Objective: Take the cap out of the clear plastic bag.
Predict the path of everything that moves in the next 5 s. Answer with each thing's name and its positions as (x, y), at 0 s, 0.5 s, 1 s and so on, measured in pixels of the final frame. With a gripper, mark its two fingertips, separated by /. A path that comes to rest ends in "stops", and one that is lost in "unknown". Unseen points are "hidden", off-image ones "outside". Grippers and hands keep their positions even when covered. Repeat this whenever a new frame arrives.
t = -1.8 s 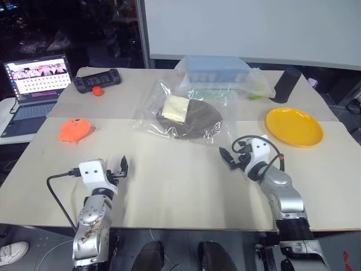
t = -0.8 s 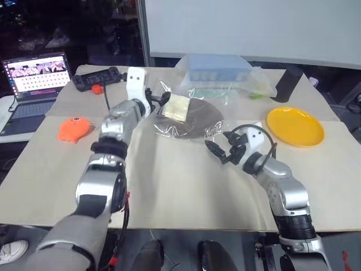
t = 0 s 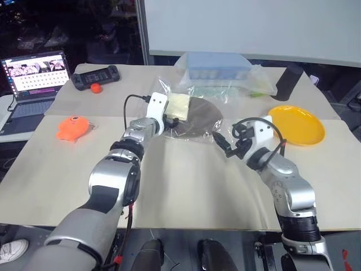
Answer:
brown cap: (190, 118) (190, 118) (190, 118) (190, 118) (189, 118) (188, 117) (180, 128) (170, 144) (168, 149) stops
clear plastic bag: (188, 113) (188, 113) (188, 113) (188, 113) (188, 113) (188, 112) (179, 124) (169, 141) (169, 146) stops
small cream-colored packet: (177, 106) (178, 107) (179, 107) (179, 107) (178, 107) (177, 108) (166, 120) (152, 136) (152, 140) (153, 140) (153, 143)
left gripper: (178, 120)/(163, 113) (174, 123)/(161, 113) (163, 132)/(148, 119) (164, 131)/(155, 120) (171, 126)/(168, 120) (177, 124)/(174, 121) (163, 135)/(160, 133) (152, 154)/(149, 151) (158, 175)/(147, 153) (163, 141)/(145, 130) (165, 141)/(147, 132)
right gripper: (212, 132)/(232, 125) (212, 132)/(233, 126) (211, 135)/(231, 129) (211, 138)/(230, 131) (213, 137)/(233, 131) (215, 135)/(236, 129) (209, 133)/(229, 126) (202, 130)/(222, 122) (200, 131)/(220, 122) (199, 129)/(219, 121) (198, 137)/(214, 124)

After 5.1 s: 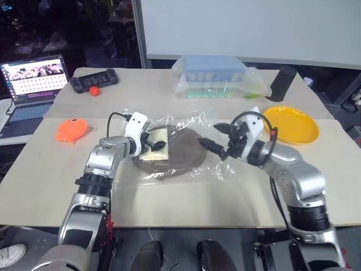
brown cap: (169, 150) (169, 150) (169, 150) (169, 150) (169, 150) (169, 150) (172, 149) (173, 142) (182, 141) (188, 159) (179, 152)
clear plastic bag: (170, 147) (170, 147) (170, 147) (170, 147) (170, 147) (171, 147) (173, 145) (176, 140) (184, 140) (193, 163) (184, 156)
small cream-colored packet: (153, 144) (119, 136) (85, 128) (54, 136) (51, 148) (50, 156) (53, 155) stops
left gripper: (165, 143)/(148, 134) (127, 135)/(115, 128) (88, 127)/(81, 122) (54, 133)/(48, 129) (106, 139)/(94, 122) (151, 168)/(145, 141) (158, 163)/(154, 147) (163, 157)/(161, 152) (165, 153)/(164, 150) (164, 160)/(163, 158) (147, 154)/(148, 145)
right gripper: (198, 139)/(213, 125) (195, 150)/(207, 134) (193, 160)/(202, 142) (191, 169)/(197, 148) (205, 170)/(211, 150) (214, 170)/(221, 151) (215, 167)/(224, 147) (216, 164)/(226, 145) (218, 164)/(228, 145) (219, 163)/(230, 145) (222, 168)/(233, 150)

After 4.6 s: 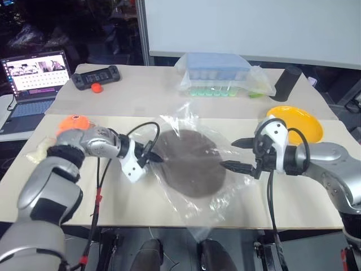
brown cap: (188, 163) (177, 150) (165, 136) (165, 136) (164, 136) (161, 136) (162, 136) (164, 136) (163, 134) (161, 130) (164, 130)
clear plastic bag: (195, 168) (182, 153) (168, 137) (168, 137) (166, 137) (164, 137) (164, 137) (166, 137) (166, 136) (165, 132) (168, 132)
small cream-colored packet: (53, 156) (55, 155) (56, 154) (58, 152) (54, 154) (51, 156) (51, 156) (55, 154) (55, 154) (55, 154) (60, 152)
left gripper: (164, 161)/(163, 160) (142, 152)/(144, 141) (121, 143)/(125, 123) (208, 152)/(210, 125) (235, 146)/(225, 126) (138, 76)/(113, 68) (144, 118)/(123, 118) (191, 159)/(175, 145) (209, 169)/(200, 151) (189, 145)/(183, 129) (187, 145)/(176, 126)
right gripper: (219, 163)/(231, 145) (223, 169)/(234, 151) (226, 176)/(237, 158) (228, 170)/(243, 156) (231, 172)/(247, 159) (228, 164)/(245, 151) (226, 163)/(242, 150) (224, 164)/(241, 151) (224, 165)/(241, 152) (225, 165)/(242, 153) (222, 164)/(239, 152)

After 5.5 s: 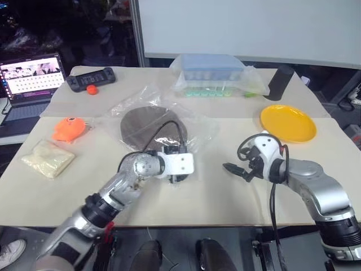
brown cap: (153, 131) (146, 115) (150, 111) (149, 111) (149, 111) (149, 111) (153, 108) (155, 111) (157, 115) (155, 114) (152, 113)
clear plastic bag: (158, 131) (150, 117) (156, 114) (155, 113) (155, 113) (156, 113) (158, 112) (160, 114) (161, 116) (159, 116) (157, 115)
small cream-colored packet: (49, 158) (49, 158) (54, 155) (53, 156) (53, 156) (53, 156) (53, 156) (49, 158) (43, 161) stops
left gripper: (184, 175)/(179, 156) (138, 152)/(136, 142) (162, 146)/(151, 126) (159, 135)/(146, 110) (168, 125)/(152, 102) (138, 120)/(134, 113) (155, 104)/(152, 102) (167, 107)/(164, 105) (176, 108)/(174, 106) (178, 110)/(176, 108) (181, 113)/(178, 110)
right gripper: (222, 164)/(239, 151) (223, 164)/(240, 150) (218, 163)/(234, 150) (218, 164)/(235, 150) (218, 164)/(235, 150) (218, 163)/(234, 149) (165, 149)/(183, 148) (171, 134)/(183, 134) (178, 123)/(184, 122) (171, 125)/(177, 123) (164, 127)/(170, 124)

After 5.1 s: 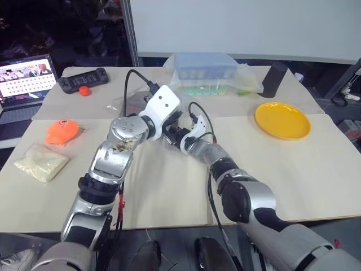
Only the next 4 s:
brown cap: (152, 113) (152, 114) (180, 130) (215, 151) (266, 98) (209, 34) (204, 116) (201, 118) (200, 119)
clear plastic bag: (157, 115) (159, 116) (165, 116) (168, 119) (168, 117) (171, 120) (173, 121) (168, 123) (164, 126)
small cream-colored packet: (42, 163) (43, 161) (49, 158) (49, 158) (51, 158) (51, 158) (53, 156) (48, 159) (46, 160)
left gripper: (181, 113)/(179, 111) (182, 118)/(180, 116) (182, 124)/(179, 121) (180, 128)/(178, 125) (183, 129)/(180, 126) (190, 142)/(188, 140) (191, 143)/(188, 140) (190, 145)/(184, 138) (176, 134)/(161, 120)
right gripper: (163, 127)/(168, 124) (170, 124)/(173, 122) (202, 142)/(204, 140) (251, 164)/(252, 161) (326, 100)/(327, 96) (275, 12)/(279, 8) (241, 124)/(244, 121) (247, 132)/(251, 129) (240, 129)/(244, 127)

